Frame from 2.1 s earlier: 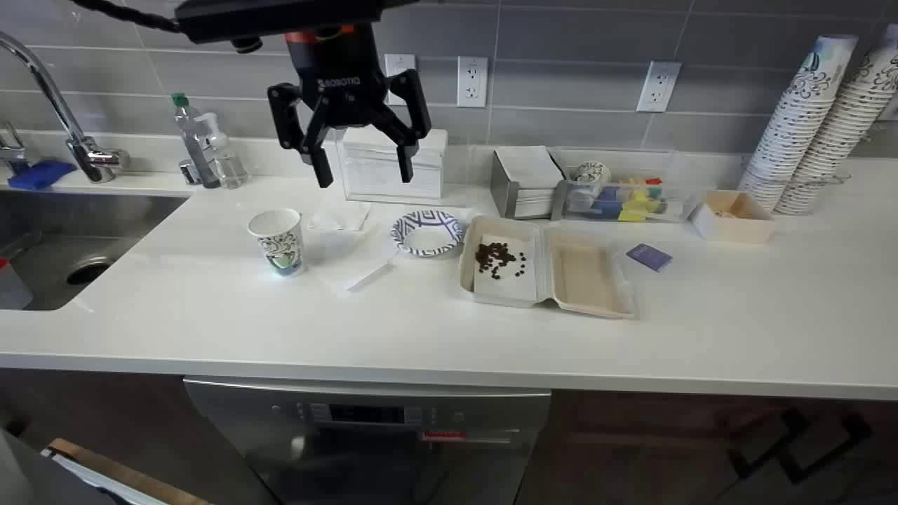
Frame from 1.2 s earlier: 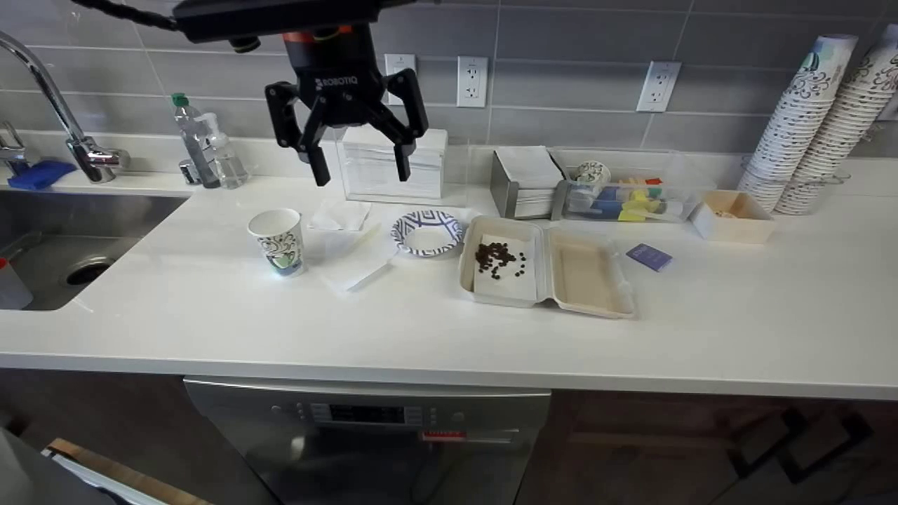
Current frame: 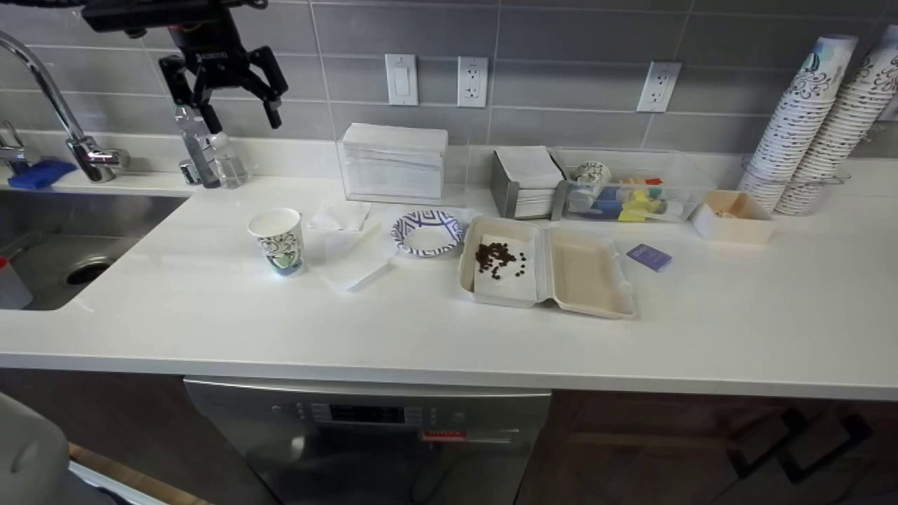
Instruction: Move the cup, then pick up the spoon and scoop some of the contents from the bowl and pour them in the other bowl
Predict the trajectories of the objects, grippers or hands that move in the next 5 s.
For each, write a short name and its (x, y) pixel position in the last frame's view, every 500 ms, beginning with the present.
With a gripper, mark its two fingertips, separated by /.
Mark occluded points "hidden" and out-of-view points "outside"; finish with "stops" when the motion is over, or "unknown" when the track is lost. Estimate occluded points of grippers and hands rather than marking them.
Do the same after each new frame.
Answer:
patterned paper cup: (278, 241) (278, 241) (278, 241) (278, 241) (278, 241) (278, 241) (278, 241) (278, 241) (272, 229) (264, 211) (257, 208)
gripper: (278, 127)/(223, 133) (287, 156)/(237, 161) (296, 180)/(248, 184) (298, 182)/(250, 187) (297, 185)/(250, 186) (278, 204)/(243, 199) (278, 214)/(254, 208) (275, 224)/(265, 221) (266, 216)/(265, 216) (249, 195)/(247, 195) (233, 186)/(232, 186)

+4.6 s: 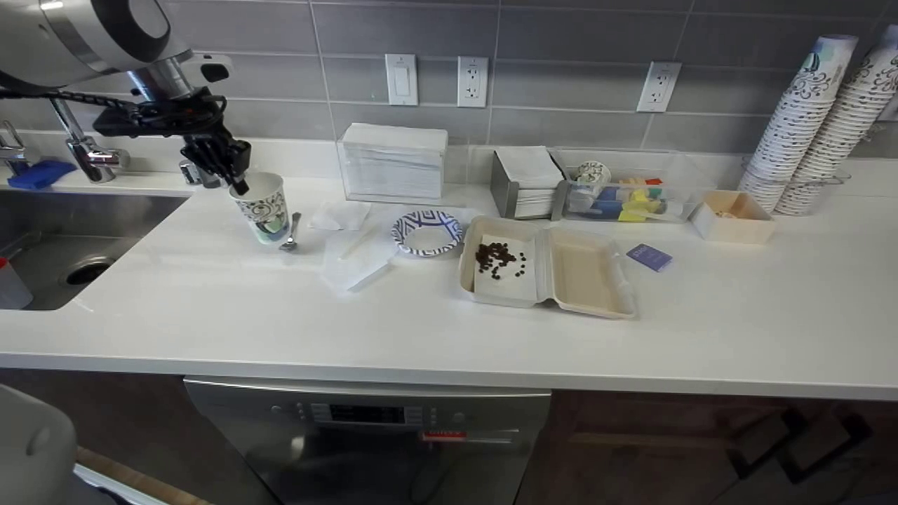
patterned paper cup: (262, 208) (255, 208) (248, 208) (235, 208) (232, 209) (232, 209) (232, 209) (232, 209) (232, 209) (224, 206) (216, 204)
gripper: (245, 192)/(243, 192) (230, 187)/(228, 187) (226, 199)/(224, 200) (213, 203)/(212, 204) (218, 190)/(201, 201) (223, 157)/(178, 175) (273, 144)/(224, 156) (306, 174)/(258, 181) (306, 204)/(260, 207) (305, 218)/(261, 219) (303, 225)/(274, 225)

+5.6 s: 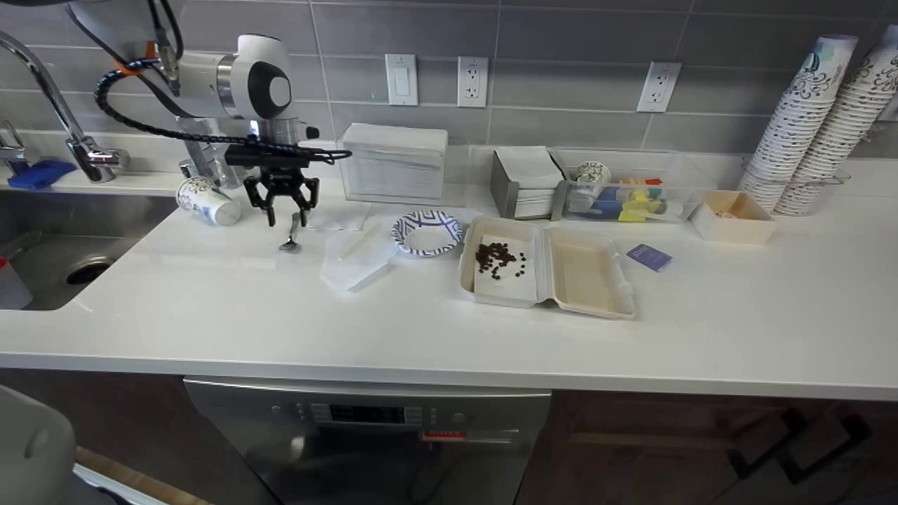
metal spoon: (292, 234) (292, 234) (292, 234) (290, 231) (274, 215) (275, 205) (267, 202) (312, 191) (360, 182) (418, 185) (467, 199)
gripper: (305, 225)/(276, 225) (306, 227)/(279, 228) (302, 232)/(282, 233) (298, 232)/(293, 232) (281, 214)/(277, 215) (279, 200)/(275, 201) (269, 199)/(265, 200) (296, 189)/(292, 190) (367, 174)/(363, 174) (424, 175)/(419, 175) (480, 194)/(476, 193)

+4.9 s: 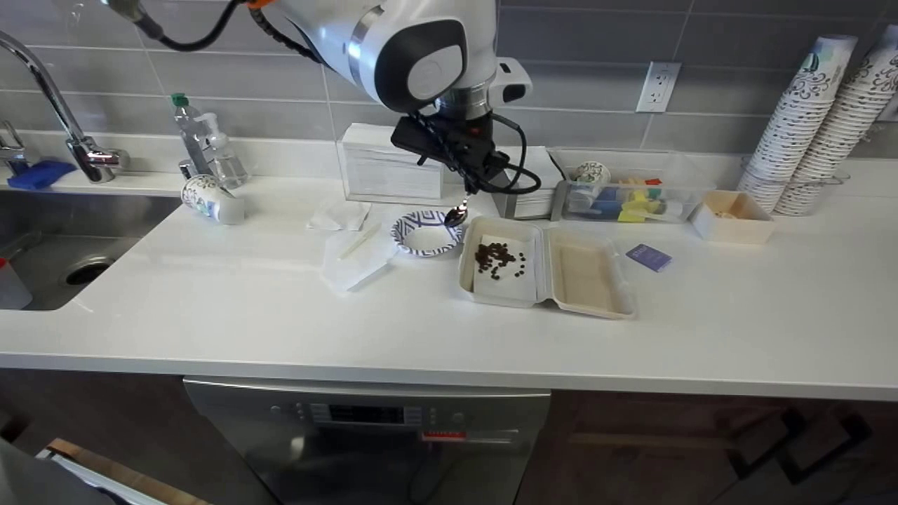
metal spoon: (466, 198) (483, 206) (513, 212) (539, 219) (543, 226) (537, 230) (534, 228) (532, 226) stops
gripper: (475, 191)/(471, 189) (487, 197)/(483, 196) (527, 197)/(523, 196) (547, 213)/(544, 212) (548, 223)/(545, 222) (540, 226)/(538, 225) (538, 225)/(535, 224) (534, 224)/(532, 223) stops

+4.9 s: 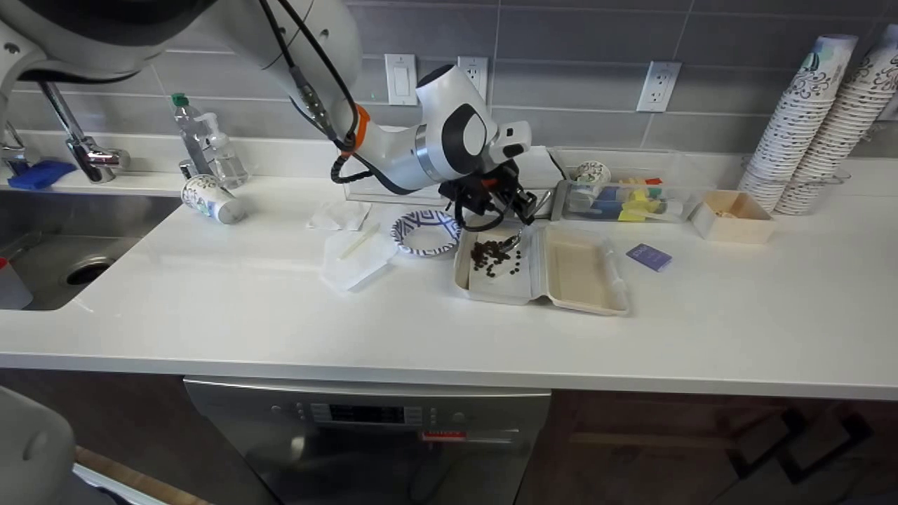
metal spoon: (528, 224) (529, 222) (533, 220) (527, 223) (523, 220) (518, 217) (510, 217) (500, 219) (491, 223) (484, 224) (483, 220)
beige clamshell takeout box: (540, 265) (540, 265) (540, 265) (538, 264) (534, 262) (529, 260) (527, 259) (524, 258) stops
blue and white paper bowl: (427, 233) (427, 233) (427, 233) (425, 233) (423, 231) (421, 231) (418, 231) (416, 231) (413, 232) stops
small portion of coffee beans: (490, 250) (490, 250) (490, 250) (488, 248) (485, 247) (481, 245) (477, 244) (473, 243) (467, 243) (462, 243) (459, 237)
gripper: (530, 221)/(528, 220) (533, 218)/(530, 217) (537, 215)/(534, 214) (531, 219)/(528, 218) (526, 217)/(524, 216) (520, 216)/(518, 215) (515, 217)/(513, 216) (503, 219)/(501, 217) (495, 224)/(492, 222) stops

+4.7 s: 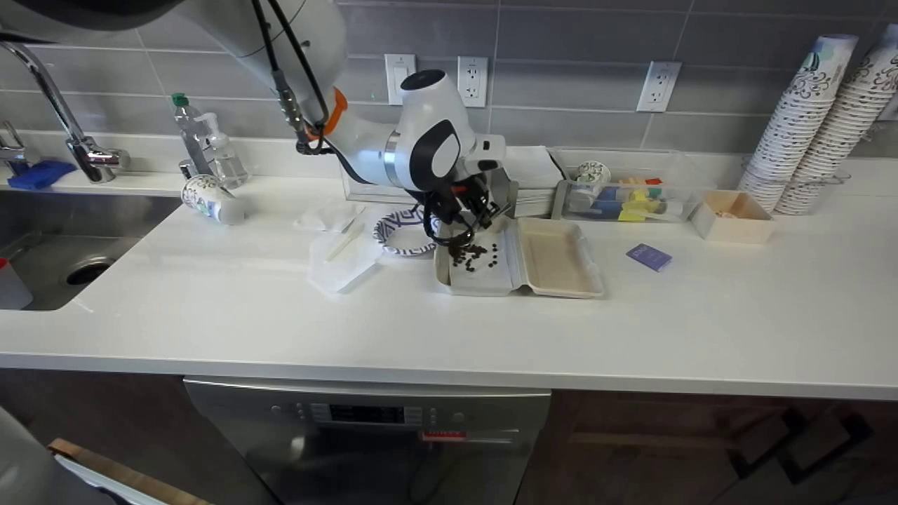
metal spoon: (483, 224) (483, 218) (461, 210) (438, 201) (442, 193) (437, 188) (438, 190) (439, 186) (435, 177) (406, 189) (360, 214)
small portion of coffee beans: (460, 243) (459, 235) (438, 226) (415, 217) (421, 210) (416, 209) (409, 225) (407, 234) stops
gripper: (487, 226)/(485, 224) (490, 218)/(488, 216) (462, 206)/(460, 205) (443, 201)/(441, 200) (452, 193)/(450, 192) (441, 185)/(439, 184) (441, 186)/(440, 185) (442, 184)/(441, 184) (437, 177)/(436, 176) (429, 173)/(427, 172) (381, 202)/(378, 200)

